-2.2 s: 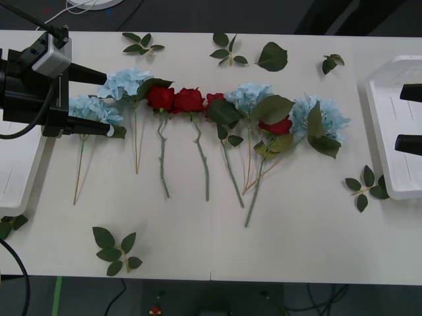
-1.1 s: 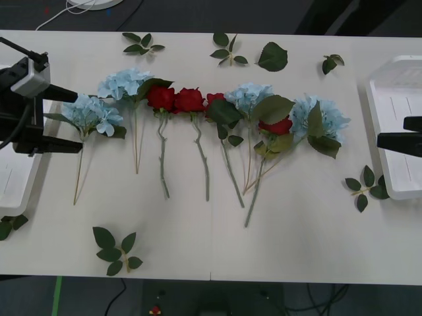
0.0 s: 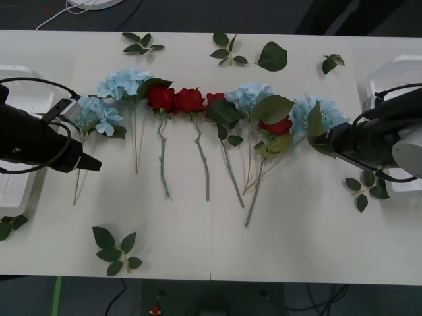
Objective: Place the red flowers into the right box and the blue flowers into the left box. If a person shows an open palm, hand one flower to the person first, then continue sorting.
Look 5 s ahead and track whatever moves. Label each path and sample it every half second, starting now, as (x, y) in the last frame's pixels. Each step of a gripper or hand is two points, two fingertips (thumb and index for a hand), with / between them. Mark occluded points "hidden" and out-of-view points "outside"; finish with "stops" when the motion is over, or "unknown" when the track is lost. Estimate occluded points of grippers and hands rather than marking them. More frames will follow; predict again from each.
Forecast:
blue hydrangea: (87, 130) (87, 130) (87, 130) (87, 130) (87, 130) (90, 130) (91, 117) hidden hidden hidden hidden
blue hydrangea: (311, 132) (311, 132) (311, 132) (310, 131) (309, 129) (305, 111) (304, 102) (269, 92) (226, 80) (211, 70) (208, 69)
robot's left gripper: (98, 166)/(72, 155) (88, 163)/(60, 155) (82, 164)/(51, 166) (103, 159)/(74, 159) (103, 166)/(74, 164) (94, 164)/(88, 164) (90, 153)/(90, 153) (19, 94)/(19, 94) outside outside outside
robot's right gripper: (318, 142)/(353, 158) (296, 133)/(326, 150) (290, 136)/(315, 149) (302, 143)/(302, 143) (301, 139)/(301, 140) (300, 125)/(300, 125) (300, 123)/(300, 123) (267, 103)/(267, 102) (208, 104)/(208, 104) (191, 94)/(191, 94) (190, 94)/(190, 94)

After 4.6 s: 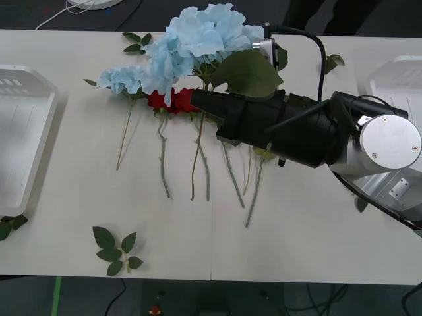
blue hydrangea: (208, 68) (208, 69) (208, 70) (229, 51) (289, 29) (337, 11) (333, 7) (325, 5) hidden hidden hidden
human hand: outside outside (212, 36)/(216, 83) (193, 30)/(202, 78) (264, 31)/(265, 62) (328, 32)/(323, 47) (338, 26)/(336, 38) (327, 10)/(329, 17) outside outside outside
robot's left gripper: outside outside outside outside outside outside outside outside outside outside (13, 88)/outside
robot's right gripper: (191, 94)/(191, 94) (190, 95)/(190, 95) (189, 96)/(189, 96) (209, 78)/(209, 78) outside outside outside outside outside (315, 42)/(341, 32) (332, 119)/(361, 122)

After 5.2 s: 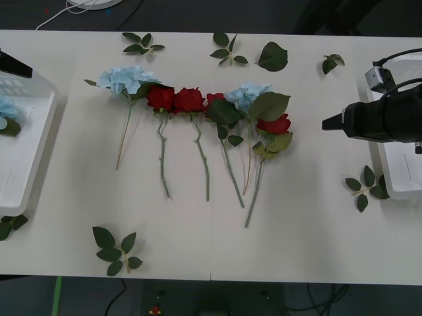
blue hydrangea: (127, 98) (127, 98) (127, 98) (127, 98) (129, 99) (132, 100) (128, 92) (114, 72) (33, 26) (7, 9) hidden
red rose with light leaves: (269, 151) (269, 151) (269, 151) (269, 151) (276, 146) (284, 140) (289, 137) hidden hidden hidden hidden
robot's left gripper: (28, 74)/outside (88, 116)/(57, 120) (127, 136)/(96, 134) (143, 132)/(112, 128) (155, 125)/(126, 118) (153, 131)/(129, 124) (139, 126)/(139, 126) (121, 110)/(120, 110) (26, 57)/(26, 57) outside outside
robot's right gripper: (325, 125)/(357, 131) (282, 144)/(316, 153) (254, 144)/(287, 153) (256, 146)/(288, 153) (266, 146)/(275, 148) (267, 144)/(267, 144) (318, 111)/(319, 111) outside outside outside (419, 100)/outside

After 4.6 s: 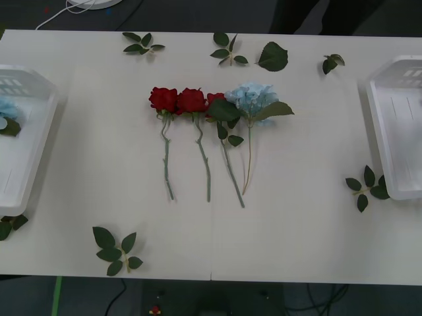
blue hydrangea: hidden hidden (9, 102) (17, 113) stops
blue hydrangea: (251, 118) (251, 118) (251, 118) (251, 118) (251, 118) (256, 110) (262, 101) (268, 92) hidden hidden hidden
human hand: outside outside (207, 0)/(210, 53) (203, 0)/(205, 47) (205, 0)/(207, 48) (202, 0)/(205, 47) (199, 0)/(201, 45) (196, 0)/(198, 43) (222, 5)/(225, 44) (256, 11)/(260, 45) (290, 16)/(295, 46)
robot's left gripper: outside outside outside (9, 135)/outside stops
robot's right gripper: outside (406, 105)/outside (331, 123)/(369, 120) (252, 137)/(287, 136) (235, 130)/(268, 129) (243, 134)/(262, 133) (250, 132)/(251, 132) (259, 117)/(259, 117) (304, 56)/(304, 56) outside outside

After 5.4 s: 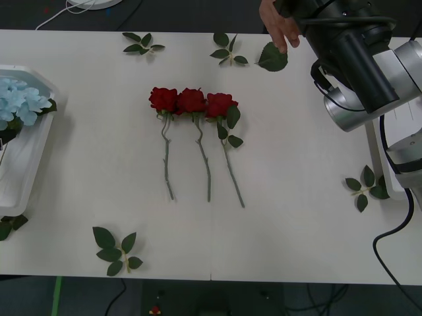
red rose with dark leaves: (225, 132) (225, 132) (225, 132) (225, 132) (225, 132) (225, 132) (225, 132) (227, 130) (229, 129) (297, 106) (379, 73)
human hand: (290, 16)/(296, 45) outside outside outside outside outside outside outside outside outside (256, 22)/(271, 81)
robot's left gripper: (11, 133)/outside (11, 133)/outside (13, 133)/outside (23, 112)/outside (57, 56)/(23, 71) (114, 94)/(77, 109) (155, 124)/(122, 132) (184, 131)/(153, 137) (187, 136)/(156, 140) (179, 139)/(162, 140) (170, 140)/(170, 140)
robot's right gripper: outside outside (288, 38)/(328, 38) (289, 120)/(329, 115) (250, 148)/(286, 142) (219, 137)/(253, 135) (217, 134)/(249, 133) (222, 130)/(233, 130) (226, 129)/(227, 129) (271, 106)/(271, 106) (385, 78)/(385, 77)

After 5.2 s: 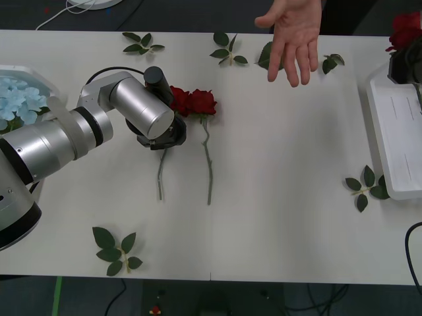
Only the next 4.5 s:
red rose: (170, 128) (170, 127) (170, 127) (170, 127) (170, 127) (170, 127) (159, 89) (157, 97) (161, 126) (161, 126)
red rose with dark leaves: (411, 59) (378, 33) (347, 20) (345, 12) (345, 5) hidden hidden hidden hidden hidden
human hand: (256, 22)/(271, 81) (298, 33)/(313, 77) (331, 35)/(339, 56) (341, 24)/(339, 36) (338, 2)/(331, 9) outside outside outside outside outside
robot's left gripper: (170, 140)/(170, 140) (169, 138)/(169, 138) (169, 138)/(169, 138) (169, 138)/(169, 138) (169, 138)/(169, 138) (169, 138)/(169, 138) (159, 103)/(159, 103) (147, 63)/(134, 67) (139, 62)/(126, 67) (148, 100)/(136, 103)
robot's right gripper: (411, 67)/(411, 67) (378, 3)/(379, 3) outside outside outside outside (338, 45)/(375, 33) (342, 96)/(367, 70) (344, 124)/(363, 85) (347, 130)/(365, 92)

